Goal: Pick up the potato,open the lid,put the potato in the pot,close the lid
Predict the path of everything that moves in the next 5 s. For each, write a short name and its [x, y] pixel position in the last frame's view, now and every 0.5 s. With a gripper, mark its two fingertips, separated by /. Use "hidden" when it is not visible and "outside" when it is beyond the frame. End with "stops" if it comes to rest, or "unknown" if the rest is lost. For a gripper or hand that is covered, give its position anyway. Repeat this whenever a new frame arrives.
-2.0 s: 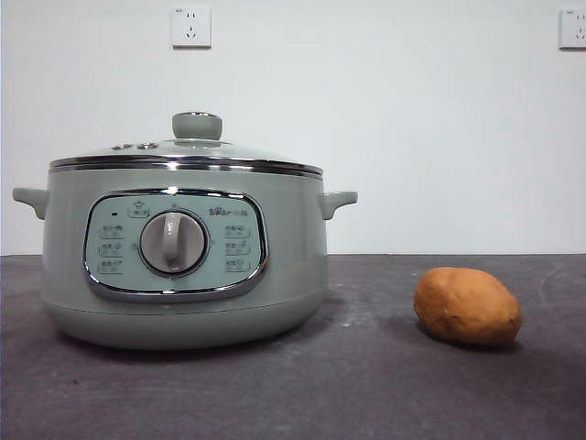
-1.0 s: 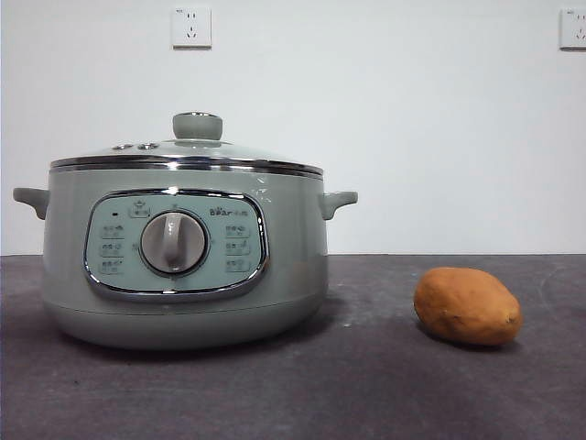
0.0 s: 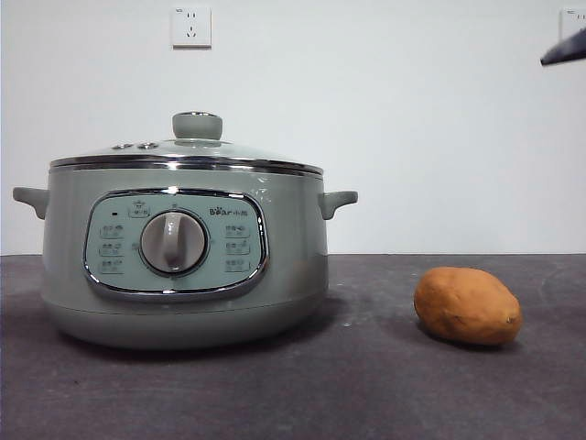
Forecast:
orange-brown potato: [468, 306] [468, 306] [468, 306] [486, 277] [533, 160] [534, 160] [535, 159] [501, 139] [363, 49] [209, 149] hidden
left black gripper: outside outside outside outside [116, 36]/[173, 0] [159, 122]/[219, 112] [170, 130]/[220, 126] outside outside outside outside
right black gripper: [472, 0]/[541, 61] [421, 139]/[510, 165] [407, 312]/[508, 303] [435, 289]/[513, 275] [479, 171]/[559, 154] [480, 171]/[560, 153] [481, 170]/[560, 153] [446, 145]/[537, 140] [319, 47]/[401, 55] [171, 155]/[239, 150] [174, 236]/[240, 237]

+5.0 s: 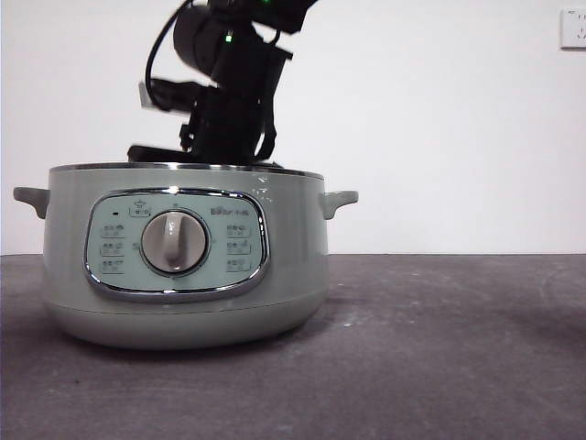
glass pot lid with knob: hidden hidden hidden [162, 104] [191, 150] [187, 151] stops
left black gripper: outside outside outside [154, 76]/[201, 77] [181, 136]/[228, 133] [175, 138]/[223, 136] [150, 67]/[203, 51] outside [36, 14]/[38, 5] [44, 40]/[49, 33] outside
right black gripper: [174, 236]/[240, 236] [165, 236]/[247, 238] outside outside outside outside outside outside [502, 24]/[509, 35] stops

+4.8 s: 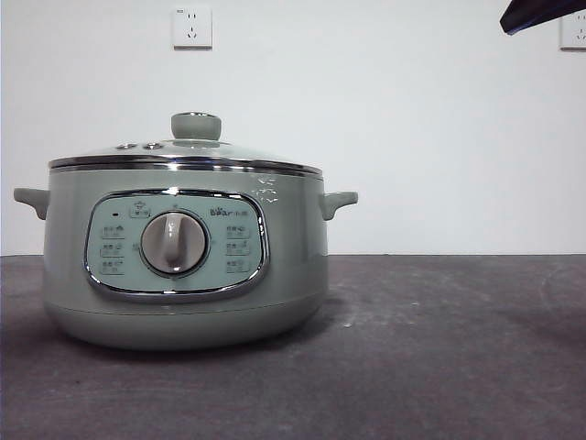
right black gripper: [501, 22]/[508, 33] [501, 22]/[508, 33] [501, 22]/[508, 33] [536, 10]/[543, 21] [562, 2]/[569, 12] outside outside outside outside outside outside

